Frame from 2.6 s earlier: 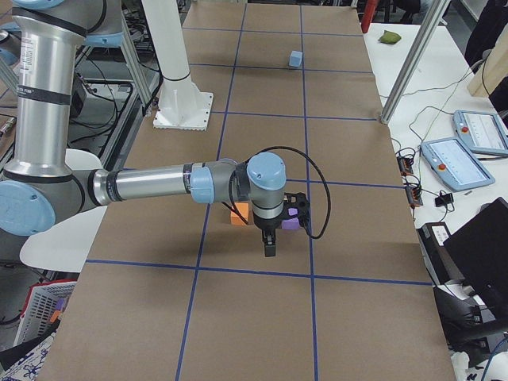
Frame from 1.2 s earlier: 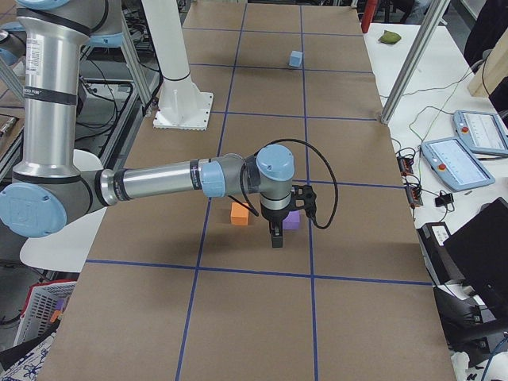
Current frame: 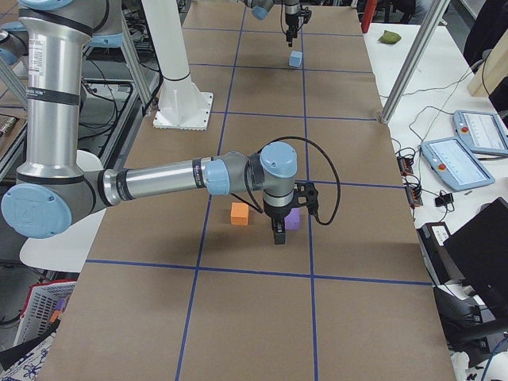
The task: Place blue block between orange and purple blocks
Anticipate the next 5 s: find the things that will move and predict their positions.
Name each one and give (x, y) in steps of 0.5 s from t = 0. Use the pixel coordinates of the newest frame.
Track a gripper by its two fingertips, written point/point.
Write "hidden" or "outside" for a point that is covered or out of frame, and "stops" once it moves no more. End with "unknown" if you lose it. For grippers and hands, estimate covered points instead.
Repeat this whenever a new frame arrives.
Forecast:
light blue block: (295, 59) (295, 59) (295, 59) (294, 63) (287, 78) (280, 93) (277, 104) (279, 110) hidden hidden hidden
robot's left gripper: (296, 38)/(291, 46) (299, 49)/(295, 57) (298, 55)/(294, 63) (293, 59)/(290, 64) (294, 66)/(294, 70) (278, 90)/(279, 97) (277, 105)/(278, 113) (278, 106)/(279, 116) (284, 86)/(283, 97) (300, 43)/(296, 51) (305, 4)/(300, 12)
robot's right gripper: (275, 215)/(279, 241) (275, 215)/(279, 241) (275, 215)/(278, 241) (275, 216)/(278, 241) (275, 215)/(278, 241) (275, 215)/(278, 241) (275, 216)/(278, 241) (275, 216)/(278, 242) (279, 209)/(285, 234) (291, 174)/(298, 196) (293, 126)/(297, 145)

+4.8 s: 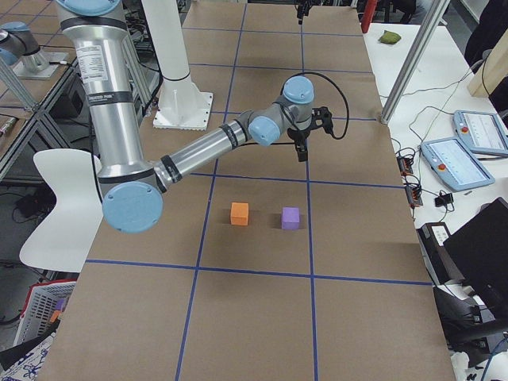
light blue block: hidden hidden (279, 111) (279, 111) (279, 111) (280, 112) (282, 123) (285, 135) (284, 156) (278, 184) (274, 203)
robot's left gripper: (306, 18)/(300, 26) outside outside outside stops
robot's right gripper: (296, 142)/(301, 163) (284, 109)/(287, 126) (281, 94)/(284, 108) (283, 97)/(285, 109) (279, 104)/(282, 115) (279, 109)/(281, 117) (281, 109)/(283, 117) (286, 121)/(288, 131) (281, 158)/(282, 170) (276, 188)/(276, 201) (277, 201)/(276, 214)

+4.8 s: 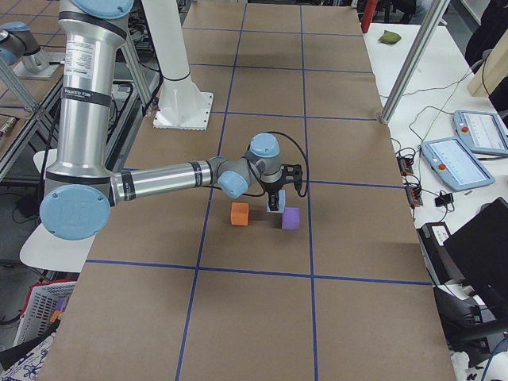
light blue block: (275, 201) (273, 206) (270, 212) (268, 214) (268, 214) (268, 214) hidden hidden hidden hidden hidden
robot's right gripper: (277, 198)/(276, 212) (274, 204)/(273, 218) (271, 206)/(269, 219) (269, 204)/(268, 223) (275, 204)/(276, 225) (277, 224)/(283, 249) (266, 230)/(272, 257) stops

